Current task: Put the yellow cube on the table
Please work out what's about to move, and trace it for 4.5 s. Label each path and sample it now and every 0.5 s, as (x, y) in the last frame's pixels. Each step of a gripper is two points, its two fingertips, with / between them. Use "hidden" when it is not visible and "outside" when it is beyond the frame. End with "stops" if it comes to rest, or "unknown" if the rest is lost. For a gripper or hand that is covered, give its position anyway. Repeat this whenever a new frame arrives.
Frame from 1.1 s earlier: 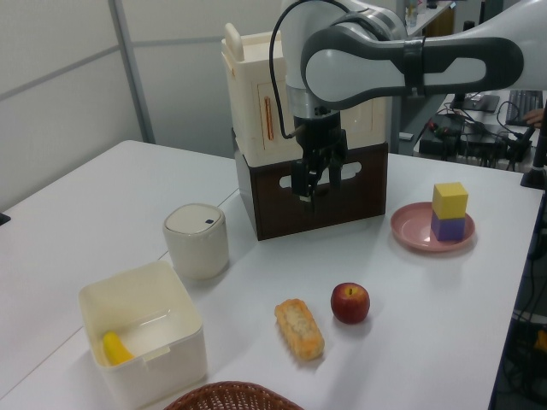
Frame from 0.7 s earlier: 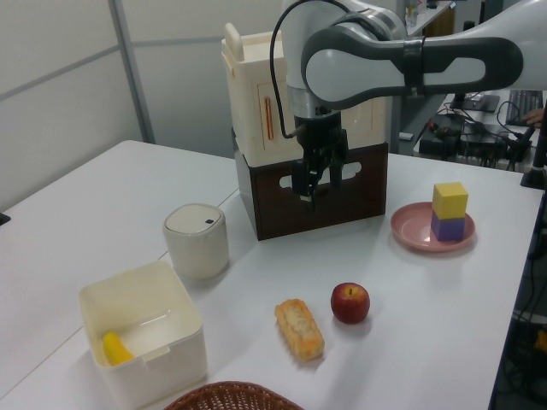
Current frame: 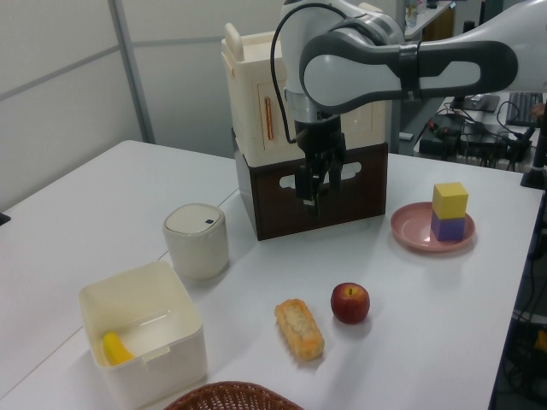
yellow cube: (450, 201) (450, 201) (450, 201) (450, 201) (450, 201) (450, 201) (447, 198) (412, 186) (358, 216) (394, 285)
gripper: (335, 189)/(314, 213) (336, 202)/(317, 226) (373, 175)/(359, 197) (426, 158)/(429, 176) (447, 169)/(458, 187) (447, 182)/(459, 199) (456, 193)/(464, 203) (420, 178)/(424, 190) (362, 200)/(360, 217) (347, 192)/(339, 216)

